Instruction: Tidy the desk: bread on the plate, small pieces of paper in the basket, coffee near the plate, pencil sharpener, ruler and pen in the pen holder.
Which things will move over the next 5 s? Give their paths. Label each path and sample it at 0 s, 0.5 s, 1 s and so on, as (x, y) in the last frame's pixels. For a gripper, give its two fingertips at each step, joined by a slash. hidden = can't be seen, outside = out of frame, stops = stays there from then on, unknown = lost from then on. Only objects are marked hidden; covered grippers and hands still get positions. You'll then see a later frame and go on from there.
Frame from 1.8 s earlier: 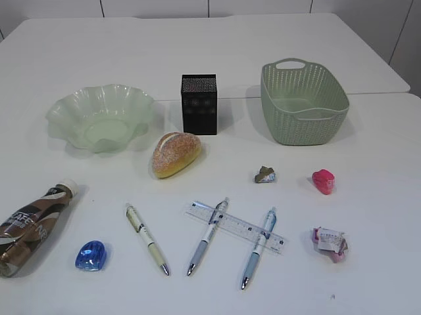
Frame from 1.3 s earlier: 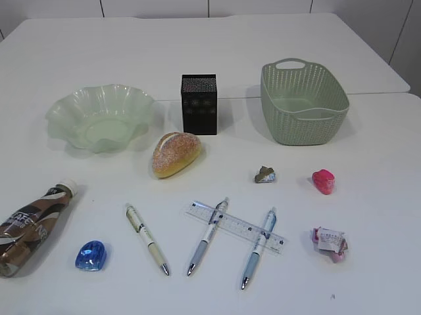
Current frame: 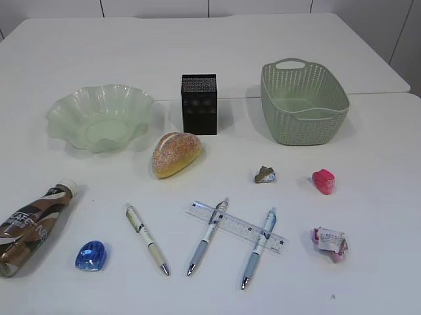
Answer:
robot's left gripper: outside outside outside outside (44, 69)/(89, 79) (75, 87)/(113, 92) (85, 88)/(121, 94) (127, 102)/(164, 110) (153, 132)/(186, 140) (157, 136)/(189, 144) (161, 144)/(192, 152)

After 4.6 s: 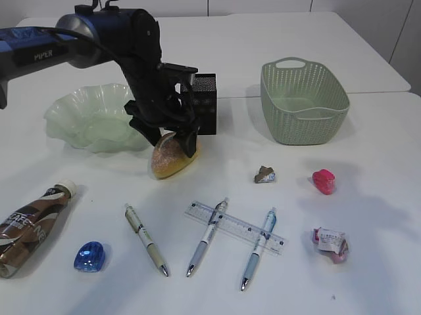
bread roll: (176, 155) (176, 155) (176, 156) (175, 154) (174, 144) (165, 111) (108, 48) (60, 53) (82, 93) (96, 117) (102, 122)
robot's left gripper: (158, 141)/(189, 150) (162, 143)/(193, 151) (166, 144)/(189, 150) (168, 149)/(182, 152) (167, 135)/(181, 138) (161, 103)/(176, 105) (91, 33)/(109, 37) (41, 39)/(60, 43) (73, 85)/(89, 88) (87, 109)/(102, 112) (90, 112)/(113, 117)

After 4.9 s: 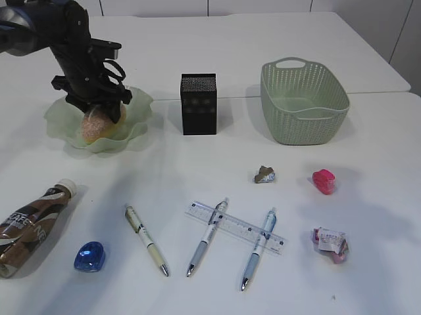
bread roll: (104, 122) (98, 122) (96, 115) (94, 108) (95, 114) (102, 117) (107, 119) stops
robot's left gripper: (92, 113)/(111, 116) (82, 111)/(108, 116) (80, 99)/(107, 103) (78, 98)/(106, 102) (80, 104)/(107, 108) (78, 105)/(111, 110) (66, 98)/(102, 104) (43, 50)/(78, 55) outside/(28, 31) outside outside

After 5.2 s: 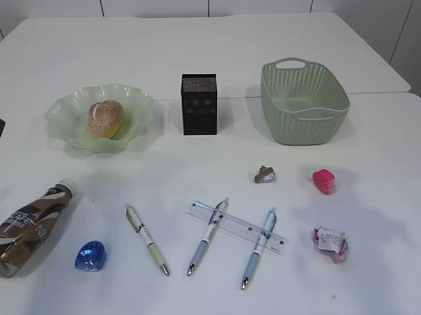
pink and white crumpled paper: (330, 243) (330, 243) (330, 243) (330, 243) (330, 243) (330, 243) (330, 243) (330, 244) (307, 200) (295, 115) (296, 72)
robot's right gripper: outside (383, 201)/(420, 204) (340, 221)/(371, 216) (320, 234)/(345, 222) (325, 239)/(348, 225) (324, 250)/(347, 236) (324, 250)/(343, 239) (328, 254)/(336, 250) (309, 233)/(318, 231) (279, 133)/(288, 132) (296, 67)/(305, 65)

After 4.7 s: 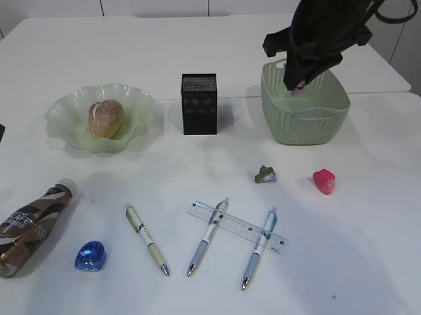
pink and white crumpled paper: (296, 81) (297, 68) (308, 81) (313, 94) (305, 107) (296, 114) (296, 114) (296, 114) (296, 114) hidden hidden
robot's right gripper: (288, 87)/(297, 86) (290, 72)/(299, 71) (306, 72)/(314, 71) (310, 93)/(319, 93) (302, 90)/(323, 90) (295, 66)/(317, 68) (292, 26)/(316, 29) (297, 67)/(321, 68) (265, 114)/(288, 109) (258, 146)/(278, 140) (258, 163)/(277, 155)

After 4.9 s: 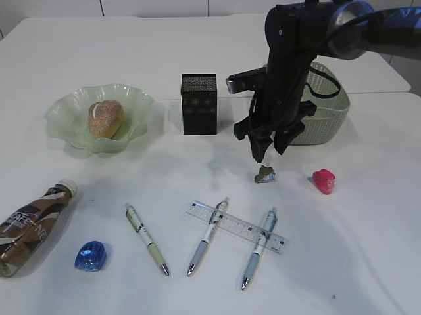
brown and blue crumpled paper: (265, 175) (265, 175) (265, 175) (265, 175) (266, 177) (265, 168) (262, 156) (269, 129) (280, 96) (299, 79) (315, 83)
robot's right gripper: (258, 158)/(277, 151) (255, 175)/(274, 168) (255, 178)/(274, 171) (255, 179)/(274, 171) (257, 182)/(270, 177) (259, 181)/(266, 178) (252, 168)/(259, 166) (245, 122)/(252, 121) (258, 86)/(265, 84) (303, 78)/(311, 77) (308, 84)/(316, 84)

